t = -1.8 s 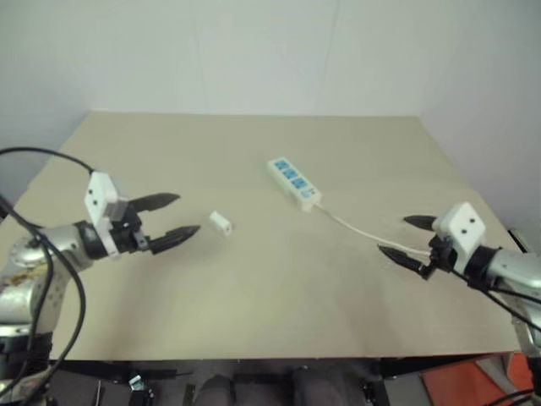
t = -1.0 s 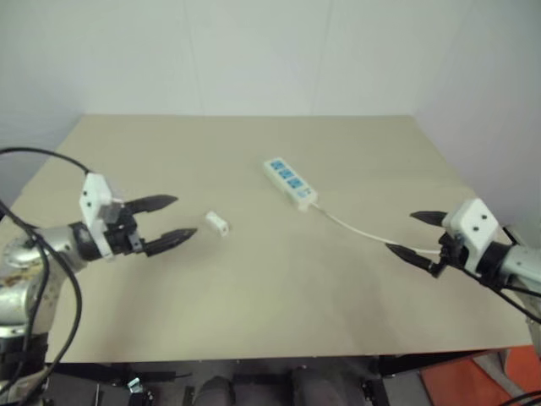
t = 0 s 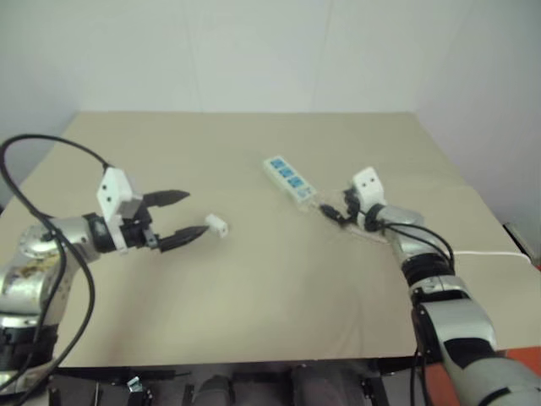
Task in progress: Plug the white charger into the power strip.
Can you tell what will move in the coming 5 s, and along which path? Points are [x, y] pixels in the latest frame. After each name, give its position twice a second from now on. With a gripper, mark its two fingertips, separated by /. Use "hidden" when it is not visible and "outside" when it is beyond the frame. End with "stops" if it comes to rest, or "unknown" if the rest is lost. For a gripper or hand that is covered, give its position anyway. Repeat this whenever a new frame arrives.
white power strip with blue sockets: [290, 182] [281, 182] [290, 202] [294, 219] [293, 228] [293, 228] [293, 228] [294, 230] [295, 232] [299, 254] [285, 278]
left gripper: [210, 227]/[191, 194] [212, 227]/[194, 193] [217, 227]/[200, 193] [223, 227]/[207, 193] [226, 227]/[211, 193] [225, 229]/[211, 195] [225, 230]/[211, 196] [228, 233]/[215, 198] [230, 235]/[219, 199] [229, 217]/[223, 183] [217, 214]/[221, 184]
right gripper: [319, 206]/[344, 191] [311, 212]/[315, 210] [320, 233]/[323, 231] [323, 245]/[335, 237] [310, 246]/[337, 228] [295, 251]/[323, 236] [294, 255]/[322, 242] [297, 256]/[324, 242] [300, 258]/[325, 243] [315, 279]/[334, 256] [314, 304]/[325, 271]

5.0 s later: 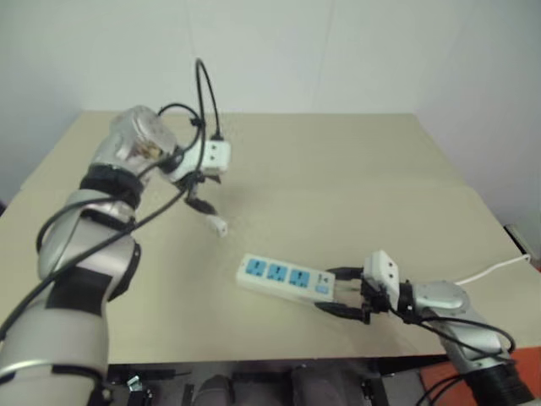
white power strip with blue sockets: [285, 278] [278, 286] [274, 289] [272, 288] [270, 288] [270, 288] [270, 289] [266, 287] [261, 283] [255, 278] [255, 278]
white charger: [216, 224] [216, 224] [216, 224] [216, 224] [216, 224] [217, 225] [241, 192] [260, 191] [265, 227] [270, 263] [270, 267]
left gripper: [217, 214]/[221, 184] [215, 224]/[232, 199] [213, 229]/[236, 208] [211, 235]/[235, 213] [211, 240]/[234, 218] [217, 237]/[231, 222] [246, 202]/[252, 189] [266, 200]/[269, 186] [272, 231]/[272, 217] [278, 263]/[276, 249] [278, 267]/[276, 253]
right gripper: [314, 304]/[325, 271] [308, 310]/[319, 276] [304, 314]/[314, 280] [301, 315]/[311, 280] [299, 315]/[310, 280] [298, 315]/[309, 281] [299, 315]/[309, 280] [297, 310]/[304, 275] [292, 302]/[297, 268] [287, 293]/[290, 261] [287, 294]/[290, 261]

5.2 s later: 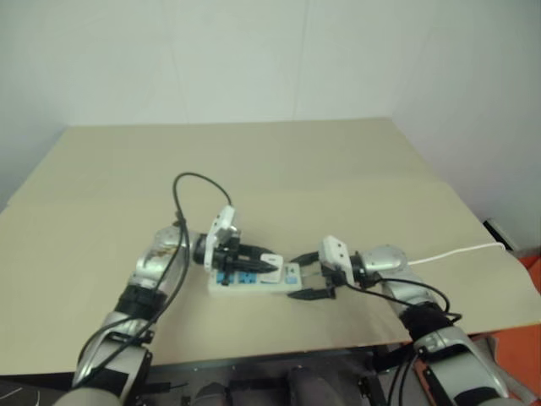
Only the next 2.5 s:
left gripper: [279, 268]/[276, 255] [279, 272]/[277, 258] [277, 277]/[275, 263] [273, 286]/[272, 265] [251, 291]/[251, 252] [221, 280]/[220, 240]

